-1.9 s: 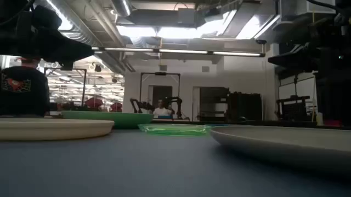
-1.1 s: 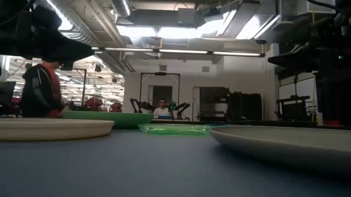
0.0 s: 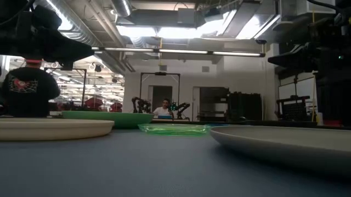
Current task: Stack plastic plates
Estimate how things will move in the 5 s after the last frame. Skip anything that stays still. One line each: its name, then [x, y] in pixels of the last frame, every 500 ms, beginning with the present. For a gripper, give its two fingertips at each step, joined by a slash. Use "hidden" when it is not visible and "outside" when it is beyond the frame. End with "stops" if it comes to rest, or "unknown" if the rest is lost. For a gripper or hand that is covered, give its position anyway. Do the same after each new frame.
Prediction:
robot's left gripper: [94, 52]/[91, 49] [94, 52]/[91, 49] [94, 51]/[91, 48] [94, 52]/[92, 49] [95, 53]/[92, 49] [97, 57]/[91, 47] [97, 57]/[91, 46] [98, 53]/[91, 41] [94, 27]/[91, 12] [87, 29]/[91, 14] [89, 26]/[98, 14]

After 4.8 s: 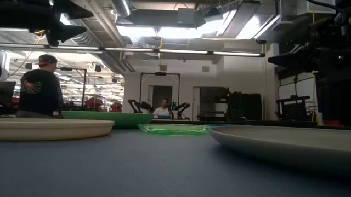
opaque green plate: [108, 119] [108, 119] [108, 119] [108, 119] [108, 119] [108, 119] [108, 119] [108, 119] [110, 119] [114, 119] [117, 119]
robot's left gripper: [88, 28]/[94, 14] [94, 29]/[106, 21] [114, 48]/[125, 44] [113, 83]/[124, 80] [99, 104]/[111, 102] [90, 118]/[102, 118] [90, 119]/[102, 119] [92, 119]/[100, 119] [93, 119]/[98, 119] [95, 119]/[97, 119] [96, 119]/[97, 119]

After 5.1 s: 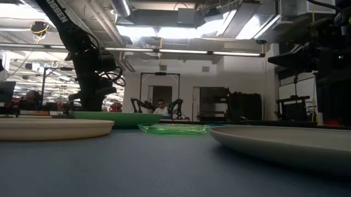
opaque green plate: [118, 119] [122, 117] [128, 112] [139, 95] [160, 72] [183, 39] [195, 14] [216, 4] [248, 21] [282, 52] [303, 78]
robot's left gripper: [97, 119]/[98, 119] [101, 112]/[102, 112] [106, 106]/[106, 106] [117, 101]/[117, 101] [134, 93]/[135, 93] [156, 73]/[156, 72] [164, 55]/[164, 55] [180, 38]/[180, 37] [226, 51]/[227, 51] [230, 94]/[230, 94] [225, 106]/[226, 106]

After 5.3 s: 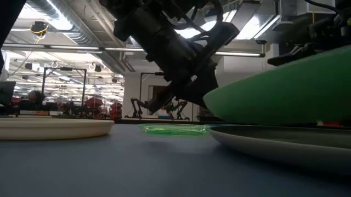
opaque green plate: [304, 89] [307, 100] [312, 120] [313, 120] [313, 123] stops
robot's left gripper: [226, 114]/[226, 114] [228, 116]/[230, 115] [231, 116]/[236, 112] [233, 115]/[237, 111] [229, 117]/[240, 109] [228, 110]/[240, 101] [223, 89]/[233, 80] [201, 33]/[206, 25] [166, 4]/outside [135, 10]/[136, 3] [123, 31]/[123, 24]

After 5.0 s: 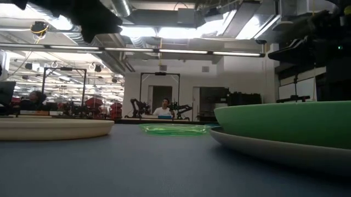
robot's left gripper: [123, 31]/[123, 24] [123, 39]/[123, 32] stops
robot's right gripper: [270, 58]/[269, 57] [265, 73]/[265, 71] [265, 96]/[263, 94] [269, 114]/[267, 112] [273, 123]/[271, 120] [277, 130]/[275, 127] [276, 129]/[275, 128] [276, 128]/[276, 128] [276, 128]/[276, 128] [278, 126]/[278, 126] [261, 102]/[261, 102]

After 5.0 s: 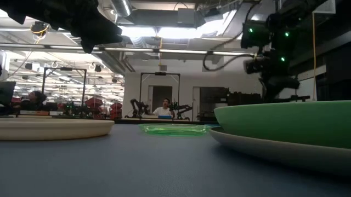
black plate: hidden [236, 87] [233, 76] [251, 59] [301, 42] [325, 43] [319, 91] hidden hidden hidden hidden
robot's right gripper: [262, 104]/[262, 104] [245, 86]/[245, 86] [252, 76]/[252, 76] [307, 58]/[307, 58] outside outside outside outside outside outside outside

